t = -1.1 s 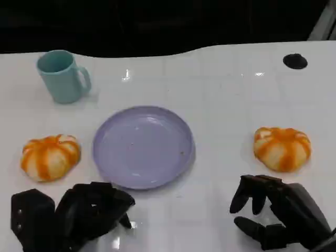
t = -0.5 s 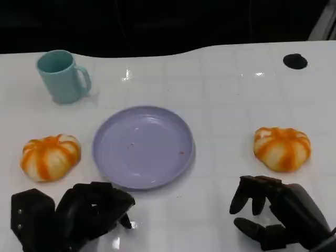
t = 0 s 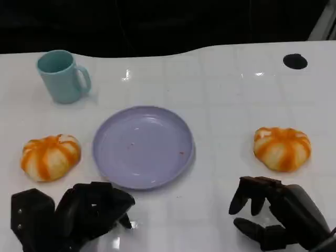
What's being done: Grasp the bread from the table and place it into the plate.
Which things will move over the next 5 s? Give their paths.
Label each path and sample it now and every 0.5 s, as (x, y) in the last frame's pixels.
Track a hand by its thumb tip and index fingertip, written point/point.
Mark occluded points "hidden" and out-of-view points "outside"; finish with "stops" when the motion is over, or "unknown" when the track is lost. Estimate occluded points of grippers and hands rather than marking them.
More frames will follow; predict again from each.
orange-striped bread roll: (282, 149) (282, 149) (282, 149) (282, 149) (282, 149) (282, 148) (282, 148) (269, 145) (252, 142) (236, 138) (212, 138)
right robot hand: (235, 222)/(231, 213) (234, 208)/(219, 181) (248, 197)/(234, 156) (262, 186)/(249, 131) (273, 177)/(261, 112) (274, 175)/(261, 121) (275, 173)/(262, 129) (262, 170)/(250, 132) (245, 165)/(235, 134) (228, 161)/(219, 136) (205, 161)/(194, 134)

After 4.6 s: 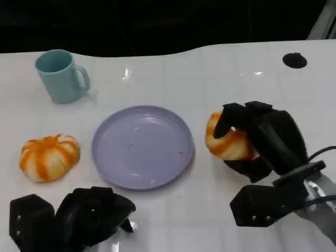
orange-striped bread roll: (233, 138) (207, 138) (180, 138) (159, 140) (154, 146) (150, 153) stops
right robot hand: (225, 161)/(216, 136) (200, 161)/(189, 134) (175, 162)/(161, 132) (156, 163)/(139, 129) (159, 168)/(141, 120) (162, 173)/(143, 112) (178, 174)/(163, 144) (211, 194)/(203, 187) (228, 211)/(221, 206) (232, 216)/(226, 210) (234, 219)/(230, 212)

